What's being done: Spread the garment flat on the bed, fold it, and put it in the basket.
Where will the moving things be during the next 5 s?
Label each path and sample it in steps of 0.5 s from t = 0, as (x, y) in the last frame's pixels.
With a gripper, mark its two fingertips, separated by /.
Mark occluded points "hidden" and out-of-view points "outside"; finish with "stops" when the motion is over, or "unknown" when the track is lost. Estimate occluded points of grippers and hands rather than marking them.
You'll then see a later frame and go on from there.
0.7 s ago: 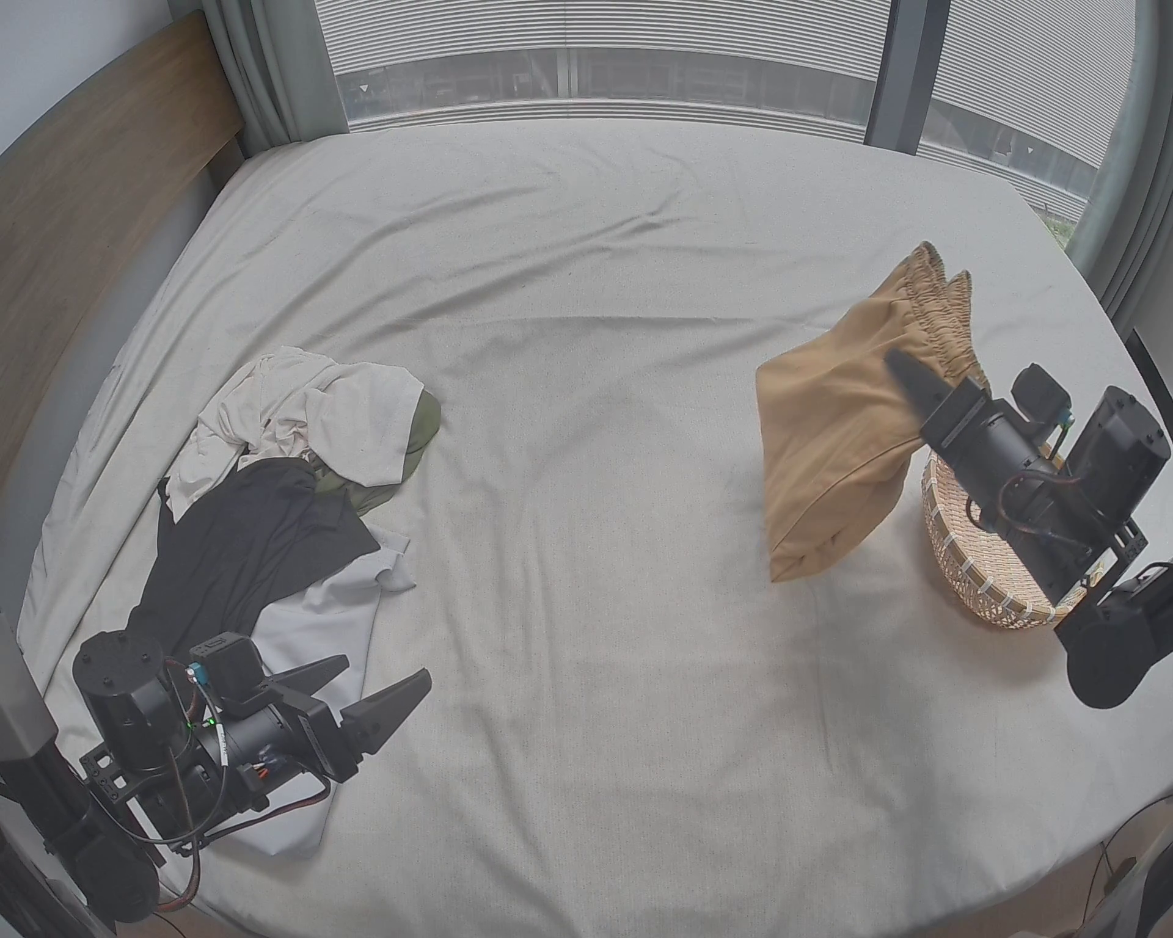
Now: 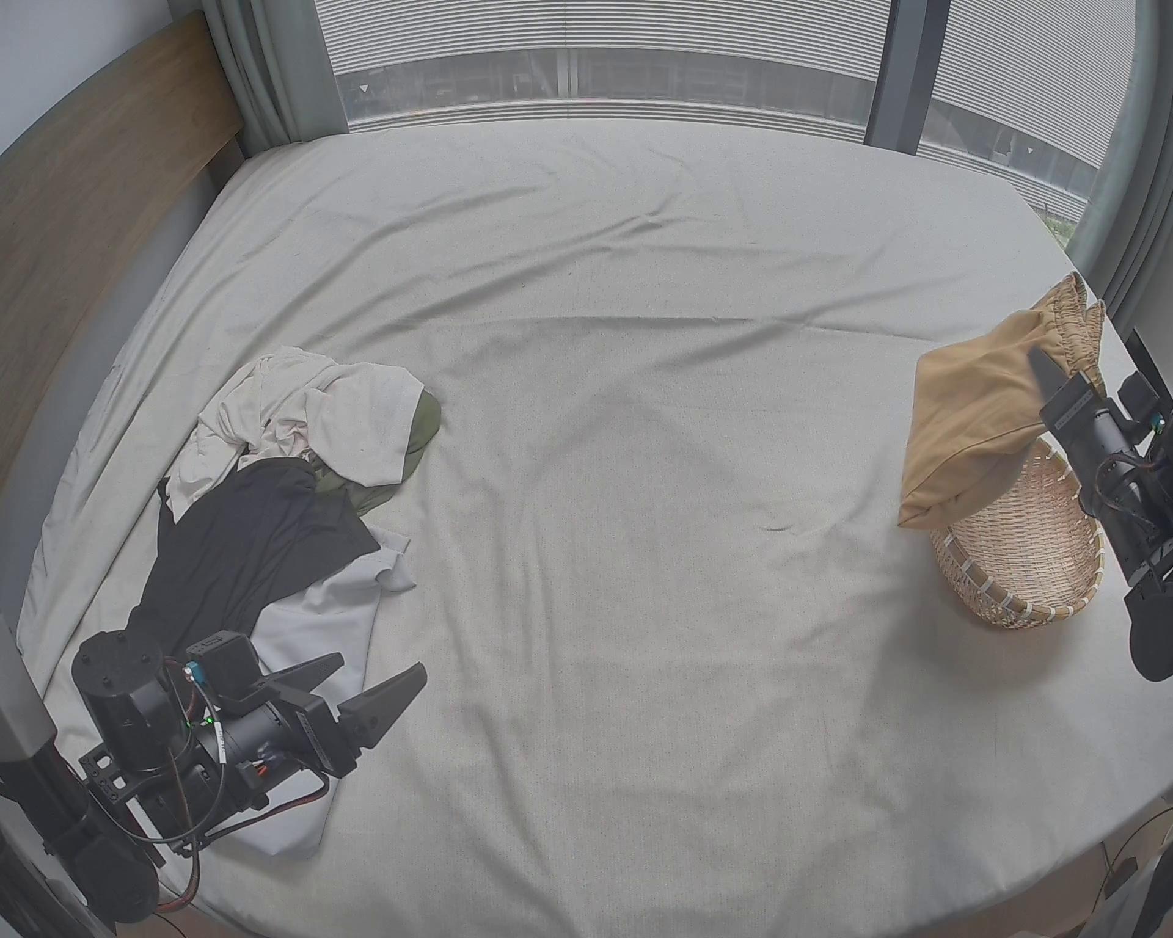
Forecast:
tan shorts: (992, 407) (997, 443) (1003, 479) (1006, 500) stops
robot's left gripper: (341, 657)/(421, 672) (342, 657)/(421, 672) (345, 654)/(425, 671) (307, 605)/(384, 625) (219, 643)/(292, 681) (148, 743)/(211, 817) (125, 809)/(189, 885) (83, 787)/(149, 843) (65, 780)/(141, 831) (32, 770)/(113, 813) (55, 785)/(138, 835)
robot's right gripper: (1041, 349)/(1048, 358) (1060, 381)/(1075, 400) (1070, 424)/(1112, 462) (964, 454)/(1012, 463) (996, 621)/(1033, 580) (1093, 750)/(1120, 687) (1107, 777)/(1147, 732) (1104, 775)/(1160, 736) stops

